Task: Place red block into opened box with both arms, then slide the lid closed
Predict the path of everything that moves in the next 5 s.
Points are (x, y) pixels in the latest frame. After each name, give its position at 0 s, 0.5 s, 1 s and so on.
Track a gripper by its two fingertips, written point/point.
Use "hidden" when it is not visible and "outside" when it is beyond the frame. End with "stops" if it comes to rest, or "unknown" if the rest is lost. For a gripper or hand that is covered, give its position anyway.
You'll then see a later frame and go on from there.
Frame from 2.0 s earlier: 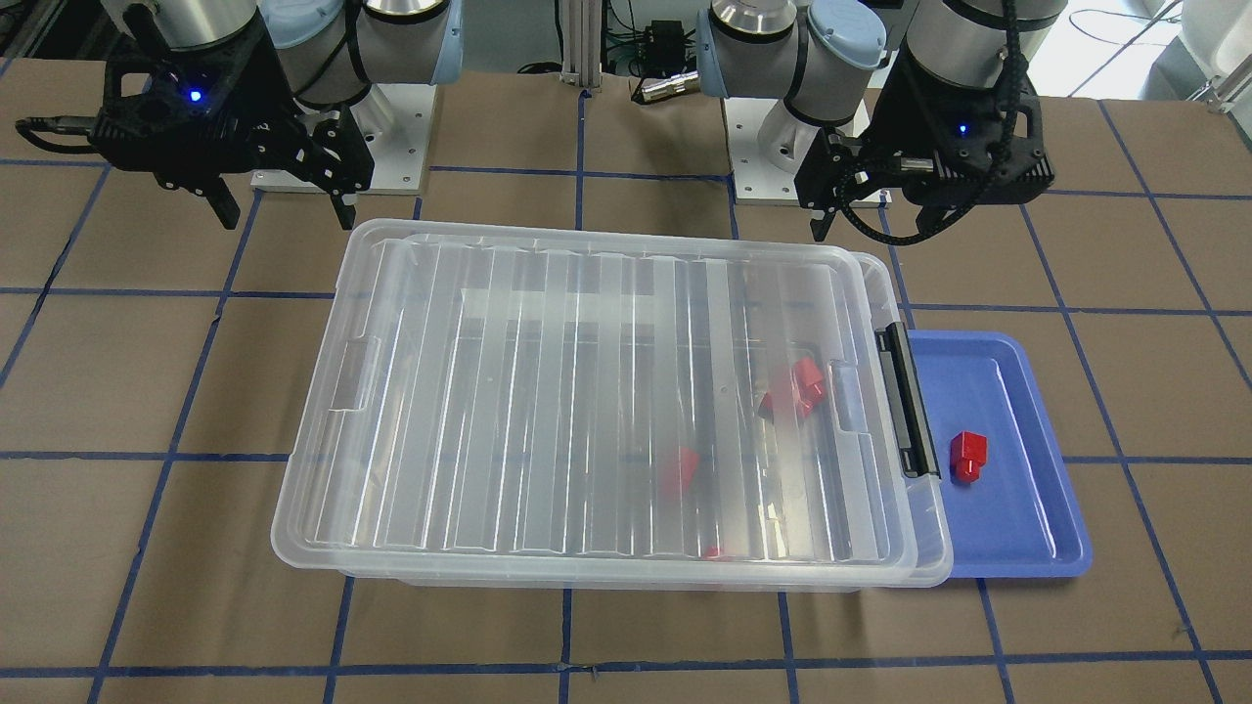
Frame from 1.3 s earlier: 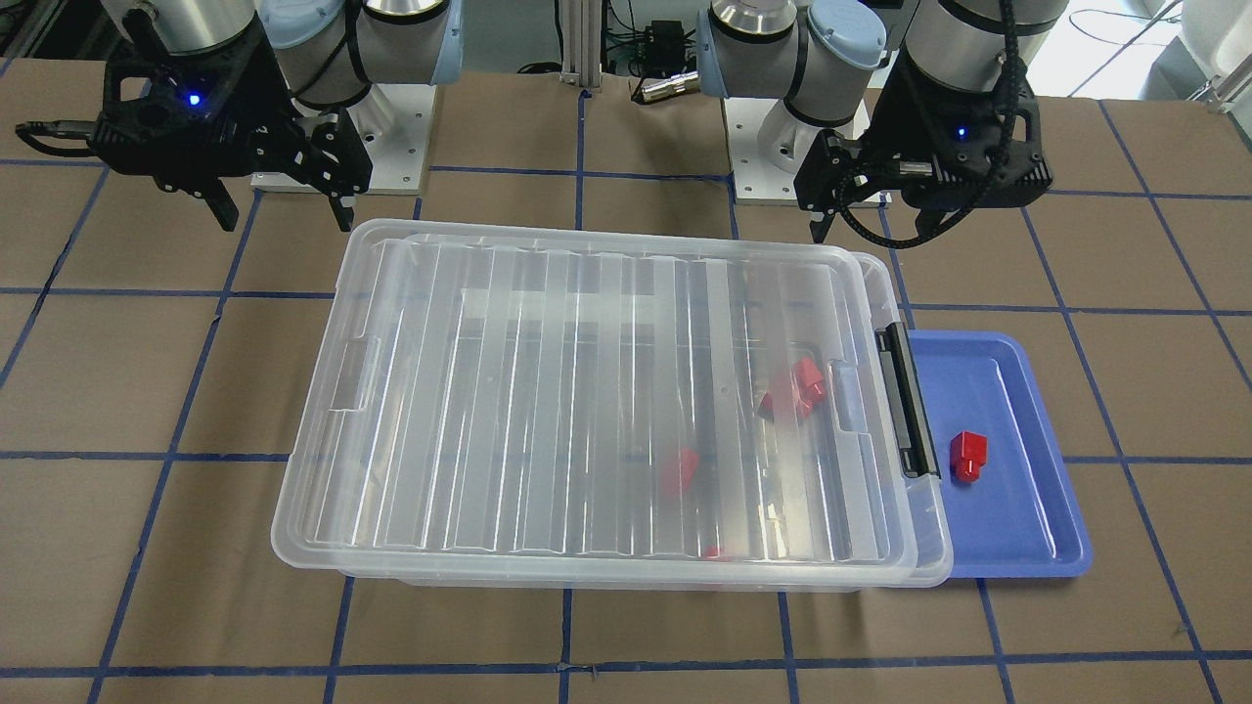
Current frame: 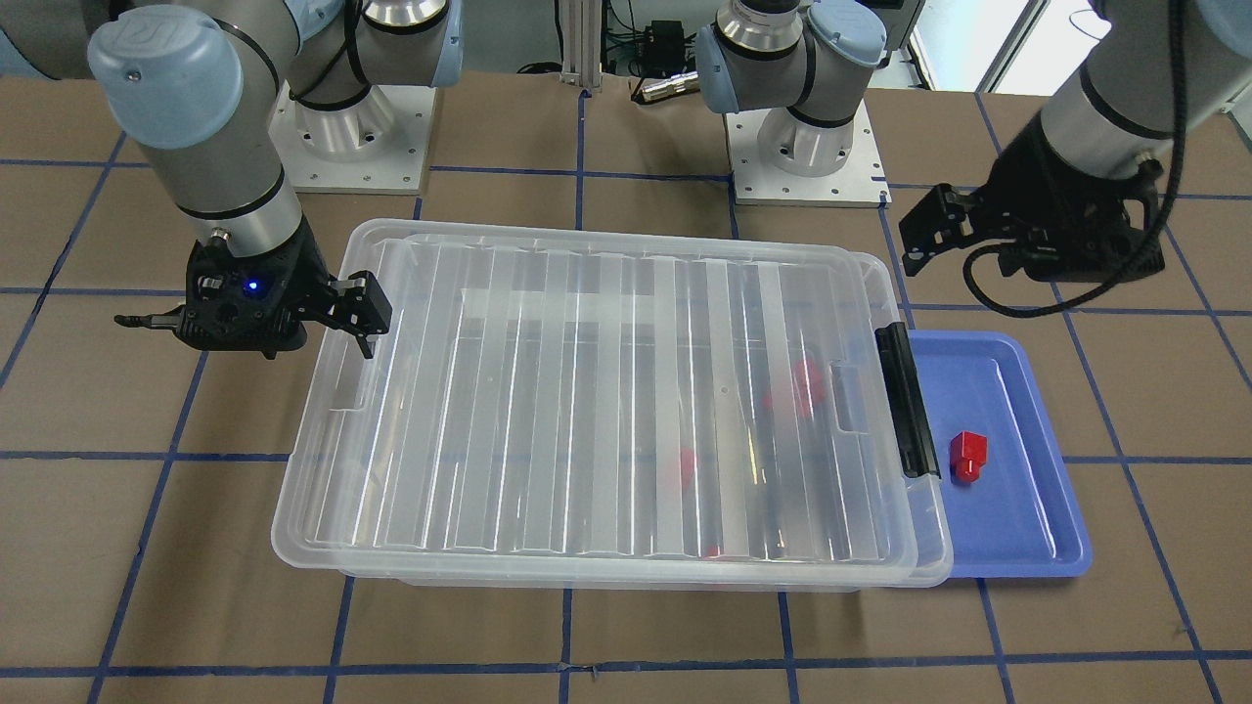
clear plastic lid: (599, 395) (586, 395) (573, 395) (536, 394) (488, 393) (439, 391) (416, 389) stops
red block: (966, 456) (966, 456) (966, 456) (966, 456) (966, 456) (966, 456) (1000, 457) (1032, 429) (930, 420) (834, 412) (808, 438)
robot's left gripper: (998, 270)/(911, 269) (1070, 367)/(990, 349) (1062, 420)/(987, 399) (1031, 434)/(965, 415) (997, 444)/(936, 425) (975, 448)/(944, 438) (1000, 450)/(975, 443) (1040, 416)/(1012, 410) (963, 389)/(933, 385) (836, 394)/(807, 394) (811, 426)/(783, 426)
robot's right gripper: (366, 351)/(277, 351) (347, 377)/(257, 373) (319, 379)/(227, 373) (262, 384)/(168, 375) (207, 383)/(113, 370) (175, 378)/(82, 362) (160, 371)/(69, 353) (155, 361)/(60, 343) (229, 293)/(121, 288) (304, 249)/(198, 248) (308, 247)/(202, 247)

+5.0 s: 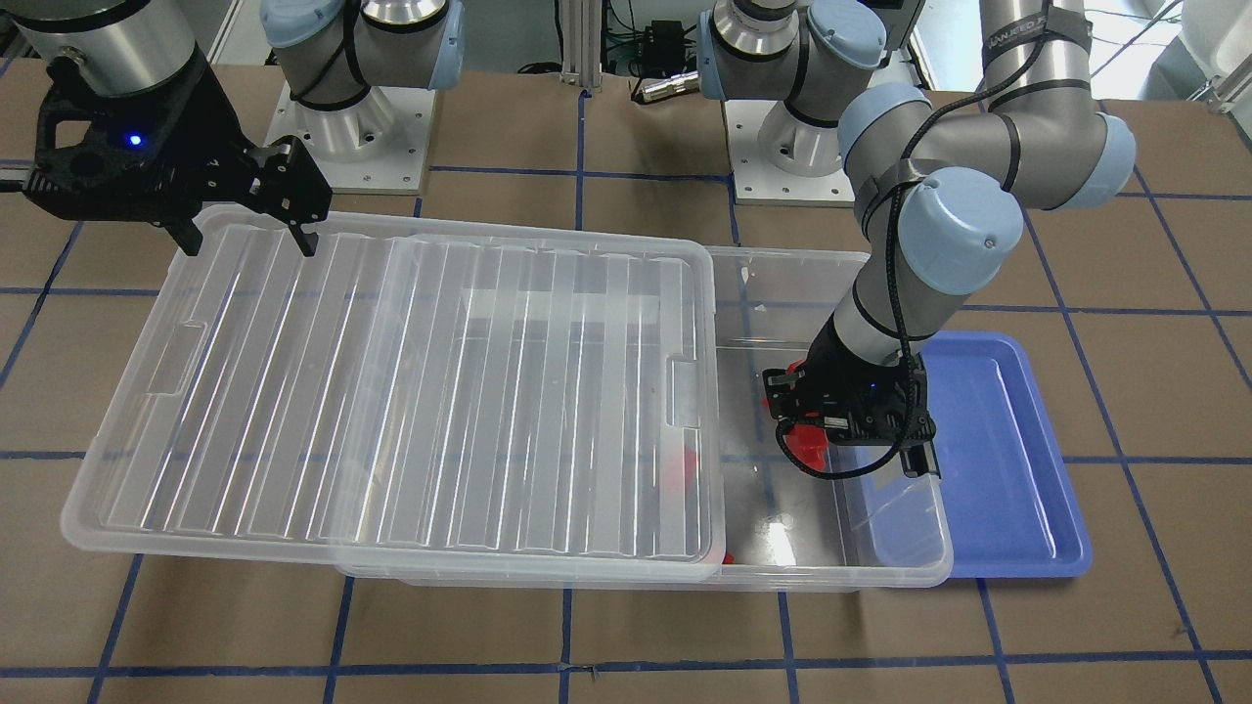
clear plastic lid: (411, 387) (411, 387) (411, 387) (411, 387) (411, 387) (411, 387) (411, 387) (411, 387) (411, 387) (413, 387) (438, 389)
red block: (806, 440) (794, 445) (785, 450) (779, 452) stops
robot's left gripper: (810, 427)/(783, 426) (798, 430)/(772, 430) (790, 434)/(765, 434) (790, 433)/(765, 433) (824, 434)/(757, 435) (848, 411)/(770, 412) (888, 326)/(798, 325) (921, 288)/(825, 285) (924, 265)/(827, 260) (939, 263)/(841, 260) (936, 271)/(839, 268)
robot's right gripper: (308, 248)/(202, 247) (306, 249)/(199, 248) (304, 249)/(198, 248) (304, 250)/(198, 249) (304, 250)/(198, 249) (281, 254)/(174, 252) (118, 266)/(15, 256) (35, 273)/outside (94, 305)/(7, 303) (129, 322)/(43, 320) (154, 332)/(68, 331)

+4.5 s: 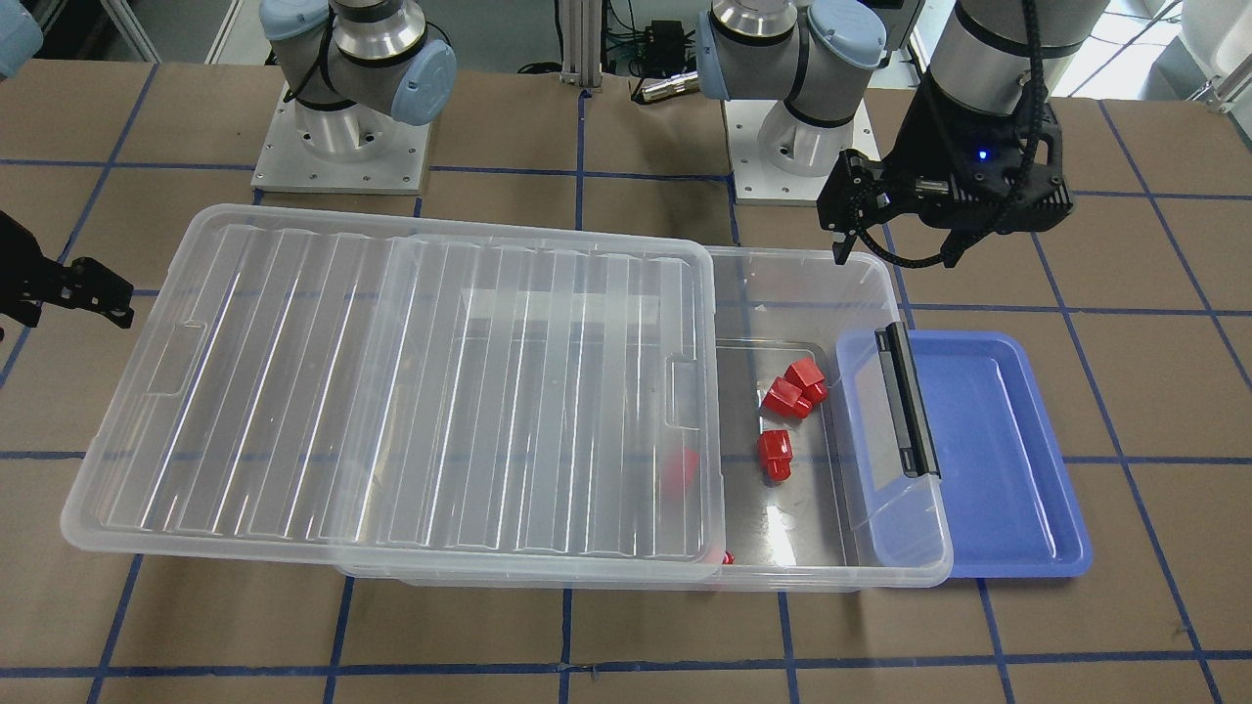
clear plastic lid: (411, 387) (436, 389) (461, 391) (507, 392) (553, 394) (595, 395) stops
robot's right gripper: (126, 320)/(39, 319) (152, 332)/(66, 330) (187, 341)/(100, 338) (239, 345)/(152, 343) (296, 345)/(208, 346) (309, 344)/(221, 347) (286, 341)/(189, 344) (292, 275)/(184, 281) (312, 258)/(205, 264) stops

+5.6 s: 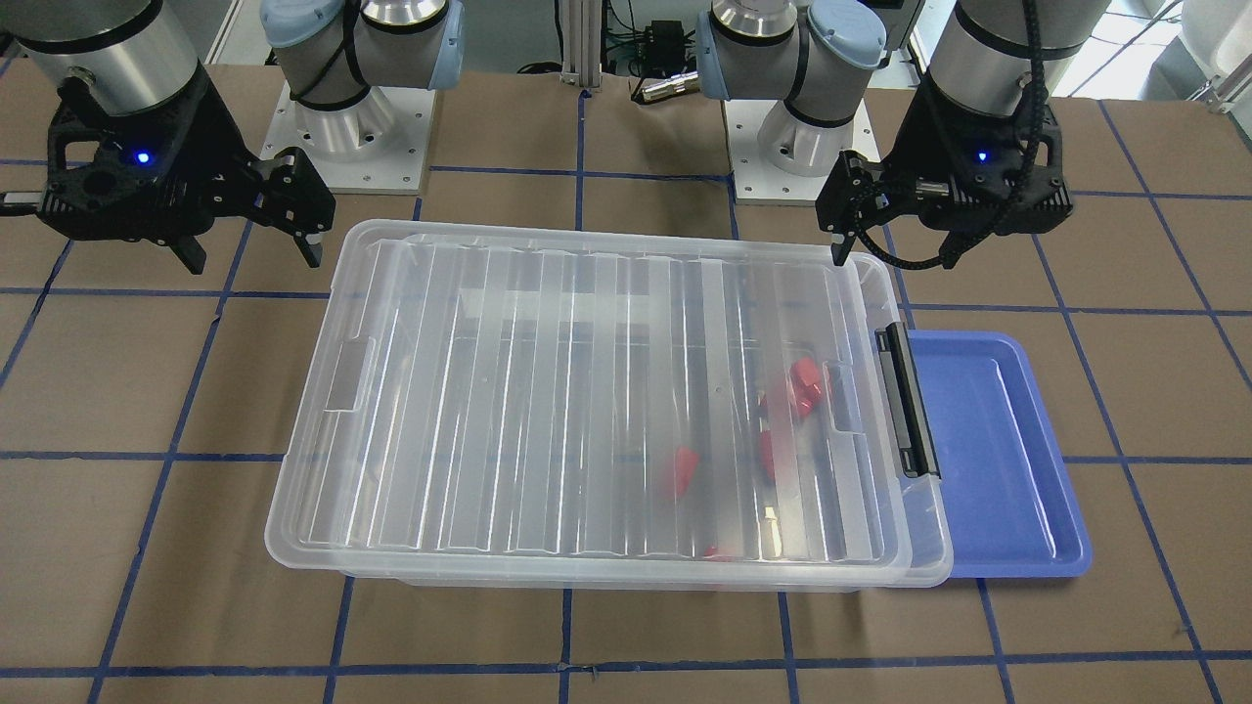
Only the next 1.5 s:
robot's left gripper: (937, 262)/(839, 259) (930, 256)/(833, 252) (911, 254)/(815, 246) (918, 256)/(821, 248)

